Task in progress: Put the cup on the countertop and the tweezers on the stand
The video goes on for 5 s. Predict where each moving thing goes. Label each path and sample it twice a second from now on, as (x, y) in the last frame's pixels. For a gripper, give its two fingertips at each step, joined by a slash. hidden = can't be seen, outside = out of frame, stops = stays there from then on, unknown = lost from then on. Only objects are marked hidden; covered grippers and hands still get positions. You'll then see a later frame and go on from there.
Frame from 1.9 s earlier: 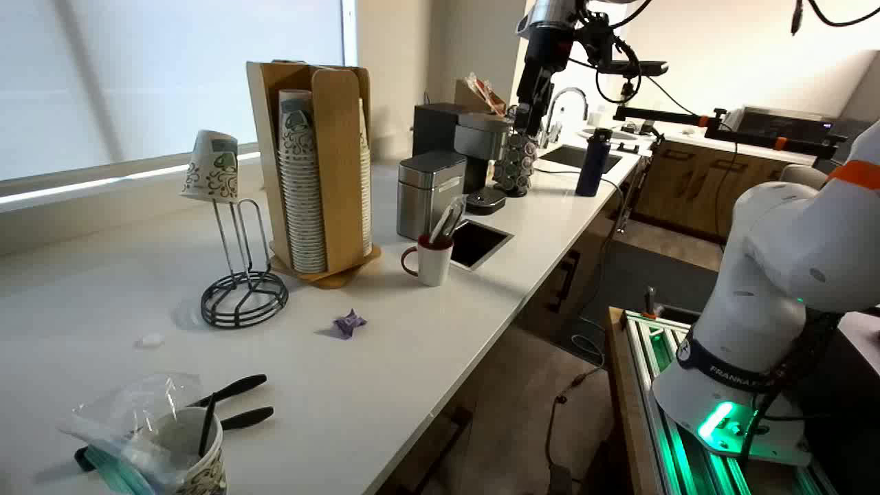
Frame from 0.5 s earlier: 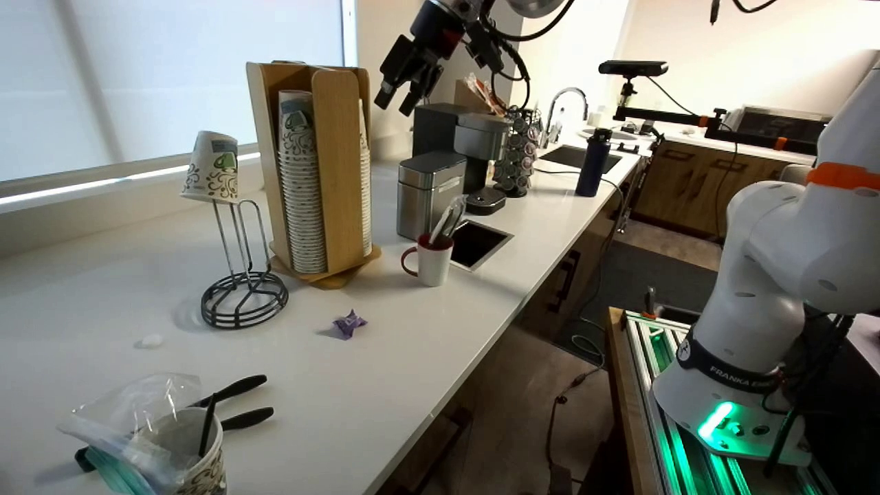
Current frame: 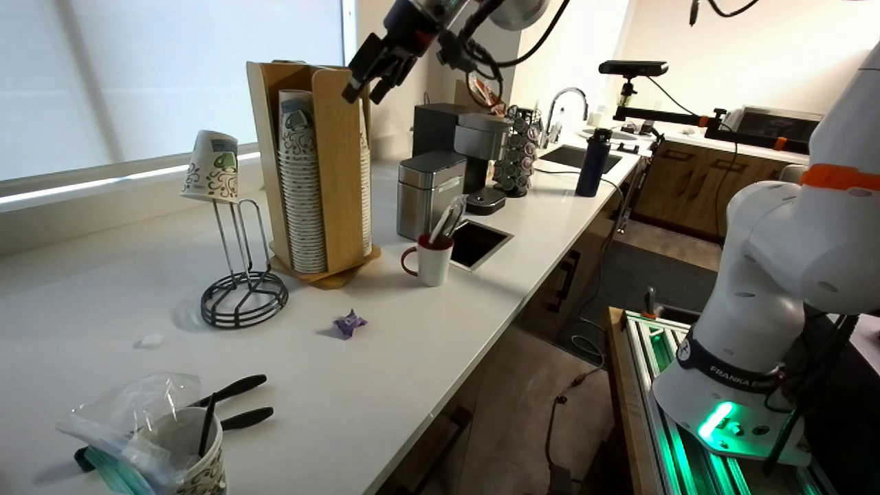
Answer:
patterned paper cup: (212, 168) (212, 168) (212, 168) (212, 168) (212, 168) (210, 167) (208, 166) (200, 153) (184, 128) (171, 102) (156, 87)
black wire stand: (239, 258) (239, 258) (239, 258) (239, 258) (239, 258) (239, 258) (239, 258) (236, 260) (229, 263) stops
gripper: (369, 101)/(345, 102) (288, 117)/(265, 137) (276, 111)/(255, 133) (274, 117)/(267, 149) (251, 115)/(252, 151) (241, 108)/(249, 145) (229, 133)/(235, 158) (213, 124)/(214, 129) (189, 91)/(190, 93) (183, 71)/(184, 74) (165, 28)/(166, 30)

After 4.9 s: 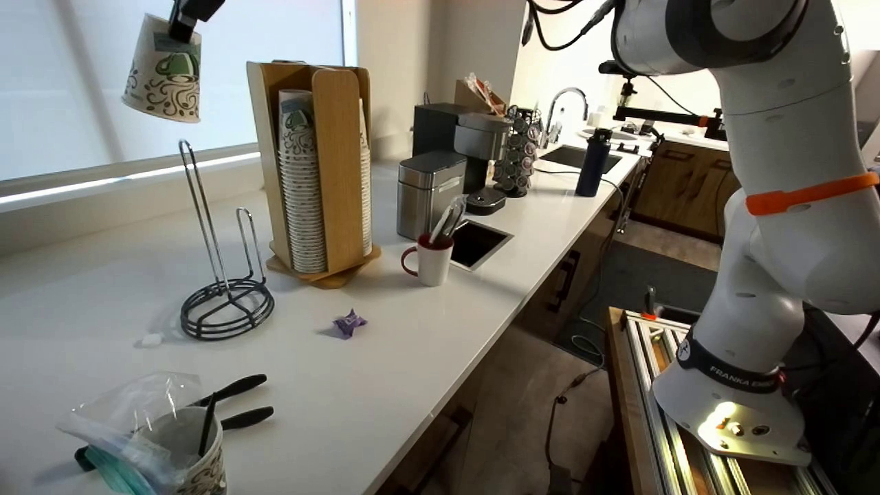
patterned paper cup: (165, 70) (133, 133) (151, 194) (173, 254) (195, 313) (204, 310) (219, 319) (198, 334) (186, 341) stops
gripper: (178, 34)/(179, 37) (146, 83)/(148, 85) (160, 183)/(162, 185) (176, 215)/(178, 217) (186, 284)/(189, 286) (194, 282)/(195, 285) (215, 297)/(216, 300) (191, 307)/(192, 310) (175, 304)/(183, 328) (182, 312)/(203, 345) (227, 313)/(250, 340)

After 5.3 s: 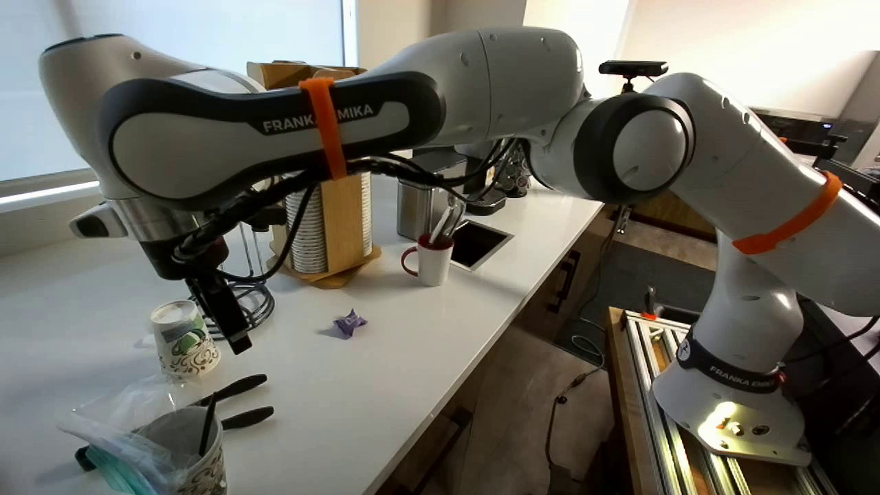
black tweezers (tongs): (179, 425) (179, 425) (179, 425) (179, 425) (178, 424) (174, 422) (162, 413) (105, 364) (70, 291) (63, 213) (69, 123)
gripper: (222, 316)/(245, 345) (208, 333)/(215, 373) (216, 360)/(216, 404) (216, 362)/(217, 406) (217, 374)/(219, 419) (224, 388)/(229, 427) (219, 390)/(220, 404) (167, 360)/(165, 368) (129, 305)/(123, 313) (103, 235)/(97, 243) (109, 143)/(103, 151)

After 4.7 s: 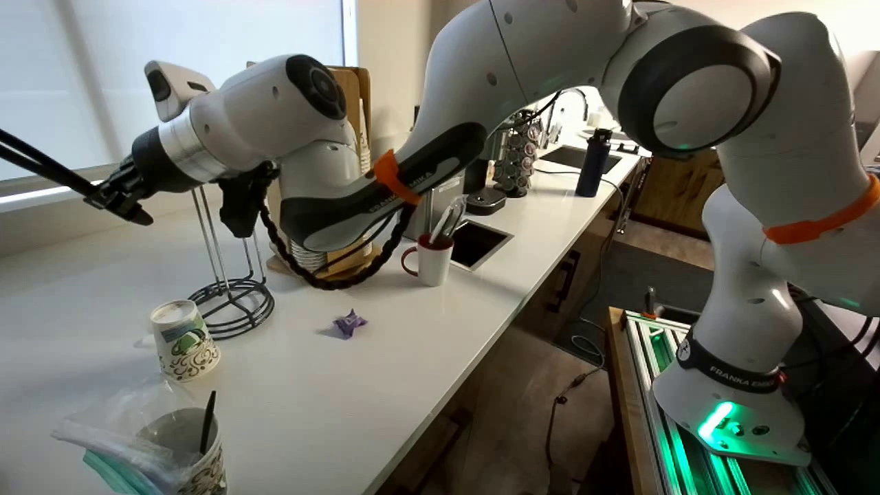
black tweezers (tongs): (61, 175) (77, 77) (80, 69) (133, 26) (143, 92) (163, 113) (183, 135) (207, 164) (217, 175) (214, 178) (209, 178)
gripper: (98, 195)/(93, 203) (119, 101)/(111, 106) (123, 106)/(114, 112) (148, 47)/(137, 48) (176, 138)/(166, 142) (179, 145)/(169, 148) (206, 169)/(196, 172) (239, 198)/(231, 203) (249, 206)/(242, 211) (238, 207)/(231, 212) (236, 214)/(228, 218)

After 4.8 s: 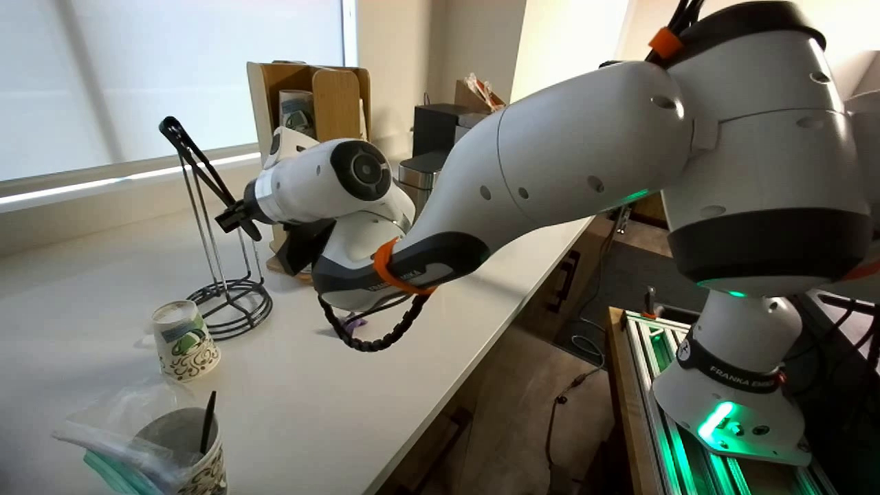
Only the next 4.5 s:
black tweezers (tongs): (210, 179) (207, 178) (205, 177) (204, 177) (204, 176) (211, 185) (256, 252) (285, 291) stops
gripper: (237, 210)/(230, 215) (232, 218)/(225, 222) (227, 203)/(220, 207) (227, 204)/(220, 207) (228, 209)/(221, 212) (241, 212)/(219, 224) (258, 209)/(214, 233) (250, 216)/(226, 229) (251, 224)/(230, 237) (236, 199)/(196, 237)

